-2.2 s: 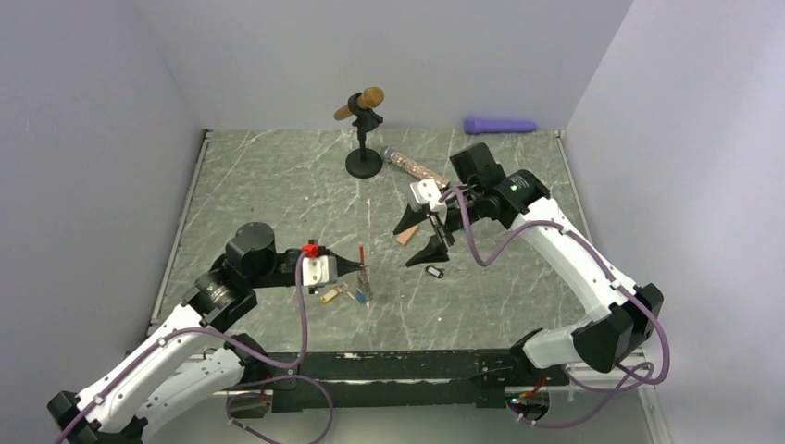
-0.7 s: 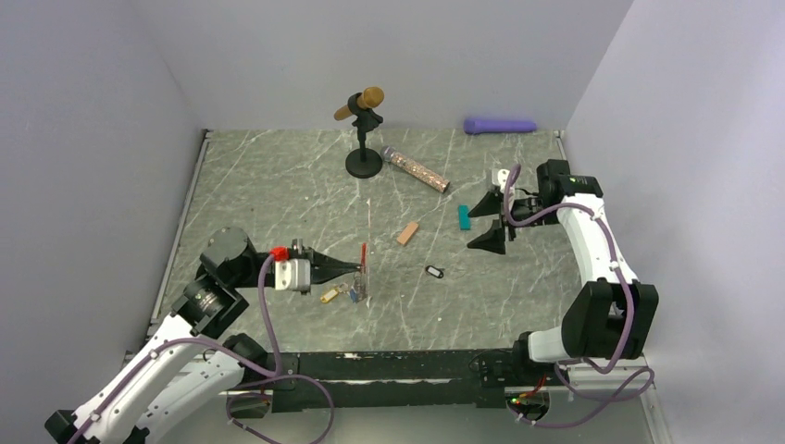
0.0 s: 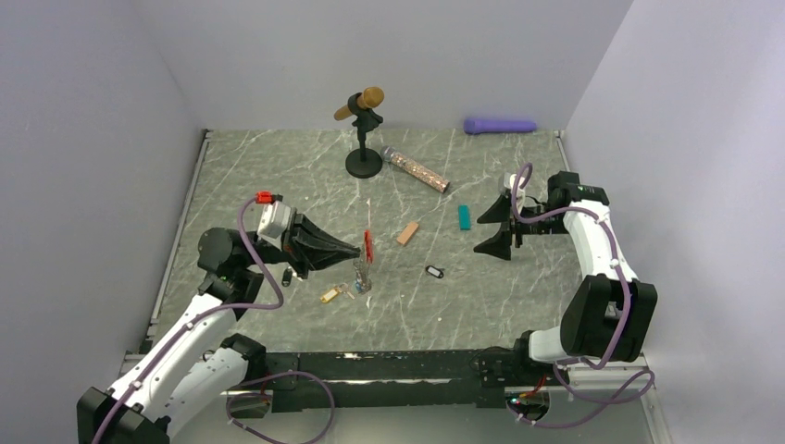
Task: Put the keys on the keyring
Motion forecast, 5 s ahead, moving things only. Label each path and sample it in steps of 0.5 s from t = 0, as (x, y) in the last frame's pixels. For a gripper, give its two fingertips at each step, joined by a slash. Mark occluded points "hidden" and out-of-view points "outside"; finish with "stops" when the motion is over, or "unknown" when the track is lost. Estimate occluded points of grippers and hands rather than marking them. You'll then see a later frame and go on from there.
keyring with red handle and blue tag: (364, 260) (362, 275) (353, 302) (351, 303) (351, 301) (351, 303) (355, 292) (355, 292) (361, 283) (367, 272) (365, 264)
robot's left gripper: (359, 251)/(359, 251) (359, 254)/(359, 254) (350, 281)/(350, 281) (344, 297)/(344, 297) (348, 285)/(348, 285) (350, 288)/(350, 288) (349, 287)/(349, 287) (350, 287)/(350, 287) (355, 275)/(355, 275) (368, 265)/(368, 265) (364, 252)/(364, 252)
robot's right gripper: (474, 248)/(477, 222) (473, 248)/(476, 222) (473, 248)/(476, 222) (473, 249)/(476, 222) (473, 249)/(475, 222) (472, 249)/(474, 221) (472, 249)/(474, 221) (472, 249)/(474, 221) (459, 254)/(456, 224) (389, 241)/(379, 217) (373, 248)/(367, 233)

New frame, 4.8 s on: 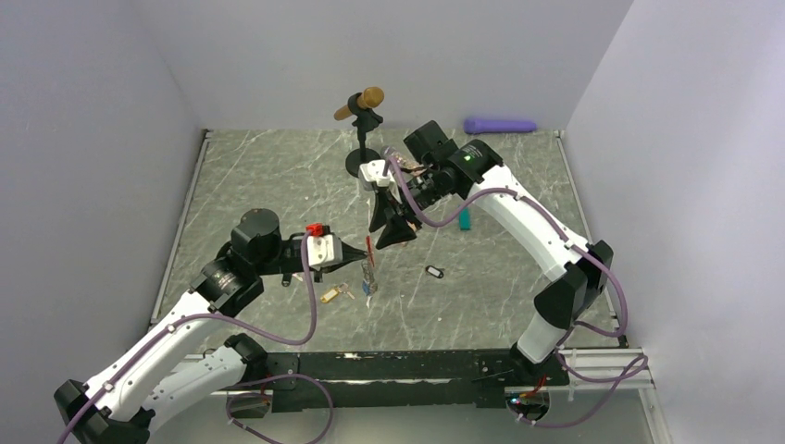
keyring with red handle and blue tag: (369, 266) (364, 264) (362, 263) (356, 268) (352, 280) (354, 281) (357, 285) (359, 288) (360, 281) (359, 283) (350, 278)
robot's left gripper: (367, 255)/(367, 255) (361, 249)/(361, 249) (360, 249)/(360, 249) (355, 256)/(355, 256) (351, 263)/(351, 263) (349, 279)/(349, 279) (351, 281)/(351, 281) (355, 278)/(355, 278) (357, 271)/(357, 271) (357, 268)/(357, 268) (347, 266)/(347, 266)
robot's right gripper: (375, 248)/(369, 233) (364, 254)/(358, 240) (362, 252)/(359, 246) (360, 259)/(356, 252) (366, 268)/(359, 258) (371, 271)/(362, 259) (374, 272)/(365, 259) (386, 272)/(377, 258) (410, 265)/(403, 249) (442, 292)/(438, 270) (435, 277)/(435, 259)

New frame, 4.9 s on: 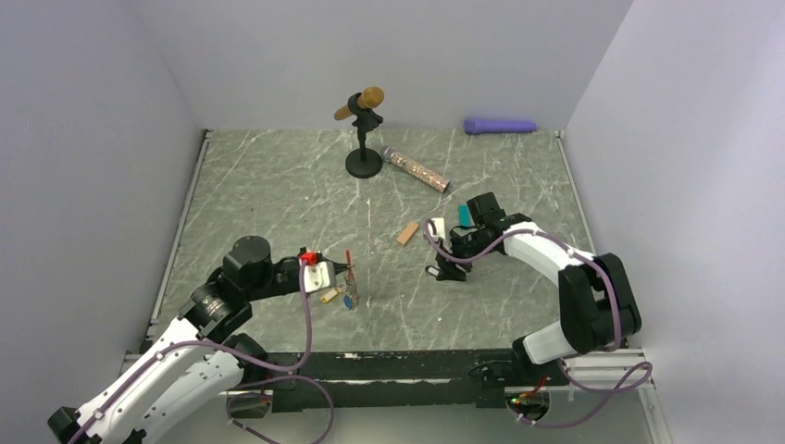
key with black tag: (434, 271) (434, 271) (434, 271) (434, 271) (434, 271) (434, 271) (434, 271) (434, 271) (434, 272) (434, 272) (427, 251)
robot's right gripper: (437, 278)/(436, 260) (428, 271)/(428, 259) (427, 272)/(427, 264) (426, 269)/(426, 263) (424, 269)/(424, 265) (424, 267)/(424, 264) (424, 267)/(424, 266) (424, 266)/(424, 266) (424, 267)/(424, 266) (424, 267)/(424, 267) (420, 259)/(420, 259)

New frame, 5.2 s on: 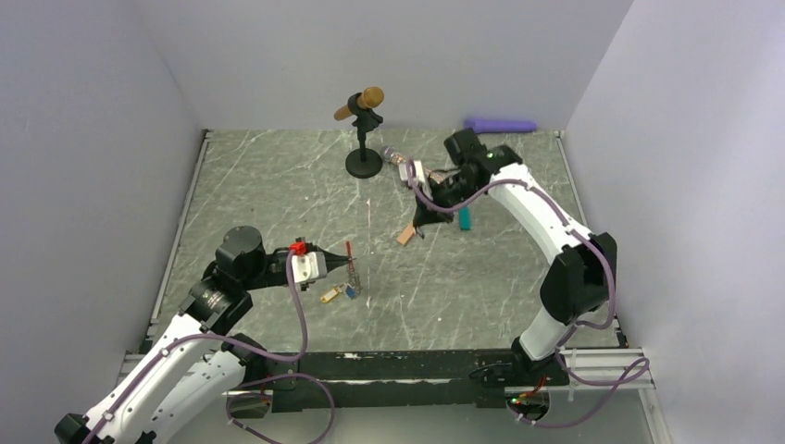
keyring with red handle and blue tag: (352, 270) (363, 258) (368, 267) (368, 260) (369, 258) (370, 258) (371, 258) (370, 261) (366, 272) (363, 276) (371, 246)
key with black tag: (420, 232) (399, 239) (393, 256) (385, 253) stops
robot's left gripper: (351, 259)/(351, 259) (362, 241)/(362, 241) (365, 249)/(365, 249) (364, 246)/(364, 246) (366, 246)/(366, 246) (367, 246)/(367, 246) (368, 247)/(368, 247) (368, 246)/(368, 246) (358, 272)/(358, 272) (357, 272)/(357, 272) (363, 245)/(363, 245)
robot's right gripper: (413, 225)/(413, 225) (391, 232)/(391, 232) (390, 249)/(390, 249) (384, 246)/(384, 246) stops

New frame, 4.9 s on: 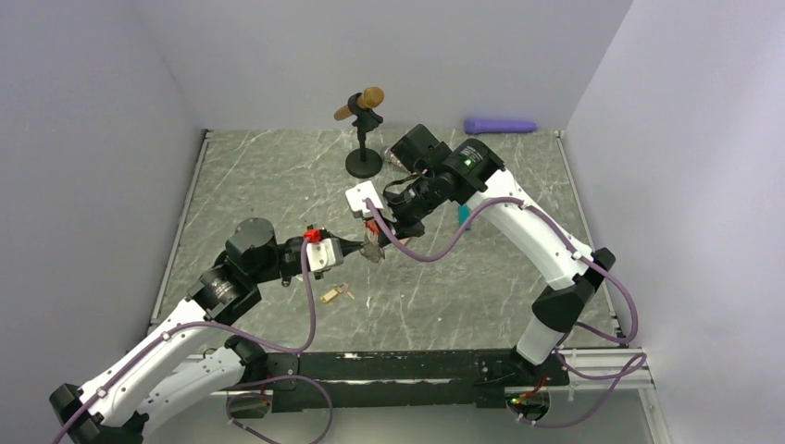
keyring with red handle and blue tag: (372, 243) (369, 265) (370, 262) (371, 257) (372, 250) (373, 254) (372, 265) (369, 264) (369, 253) (373, 263) (372, 265)

